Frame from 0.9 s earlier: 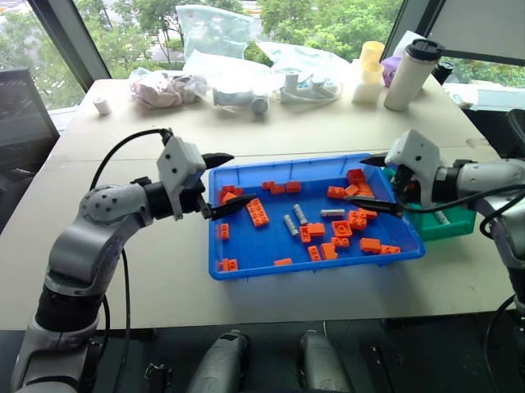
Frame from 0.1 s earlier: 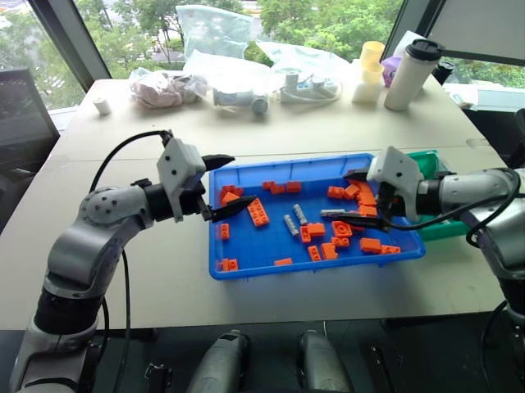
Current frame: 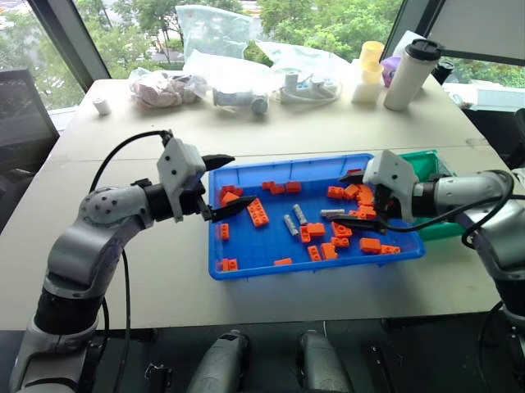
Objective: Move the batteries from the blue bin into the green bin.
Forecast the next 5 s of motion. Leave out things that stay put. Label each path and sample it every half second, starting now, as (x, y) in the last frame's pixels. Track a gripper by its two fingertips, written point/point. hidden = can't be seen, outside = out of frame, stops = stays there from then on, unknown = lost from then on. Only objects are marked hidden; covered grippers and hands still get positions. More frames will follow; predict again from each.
silver battery: (290, 225) (290, 225) (289, 224) (289, 225) (345, 198) (400, 172) hidden hidden hidden hidden hidden
silver battery: (300, 214) (300, 214) hidden hidden hidden (304, 214) (304, 214) (304, 214) (304, 214) (302, 213) (351, 214)
left gripper: (235, 158)/(257, 196) (233, 160)/(255, 197) (230, 165)/(253, 201) (229, 164)/(252, 200) (237, 164)/(259, 200) (245, 164)/(267, 200) (249, 164)/(270, 201) (247, 164)/(268, 201) (242, 161)/(263, 198) stops
right gripper: (338, 179)/(324, 216) (295, 194)/(285, 227) (286, 215)/(274, 243) (284, 218)/(278, 243) (342, 194)/(336, 211) (400, 171)/(395, 179) (414, 172)/(408, 178) (371, 162)/(346, 176) (310, 180)/(297, 209) (293, 200)/(300, 225) (342, 183)/(336, 206)

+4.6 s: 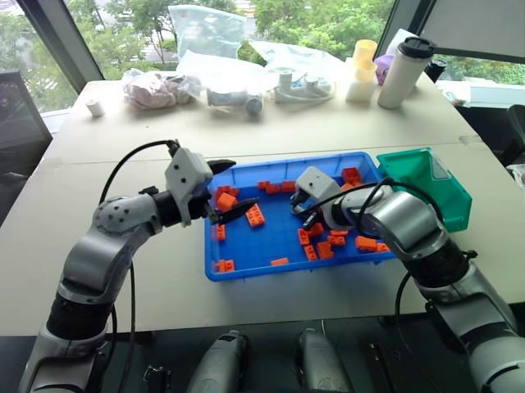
silver battery: (301, 213) (363, 214) (426, 215) hidden hidden hidden hidden hidden hidden hidden (428, 218)
silver battery: hidden hidden (333, 217) (333, 217) (331, 213) hidden (340, 222) (340, 223) (339, 226) (360, 193) (386, 151)
hollow square orange brick: (341, 228) (341, 228) (341, 228) (341, 228) (334, 225) (342, 231) (354, 239) (354, 242) stops
left gripper: (237, 162)/(259, 198) (243, 161)/(265, 197) (249, 160)/(270, 196) (248, 160)/(268, 196) (239, 164)/(261, 199) stops
right gripper: (292, 204)/(303, 227) (354, 177)/(344, 201) (416, 151)/(386, 176) (342, 204)/(333, 222) (340, 205)/(333, 219) (337, 207)/(328, 220) (341, 213)/(327, 224) (349, 216)/(337, 237) (337, 205)/(318, 235) (356, 179)/(351, 205) (380, 147)/(392, 167)

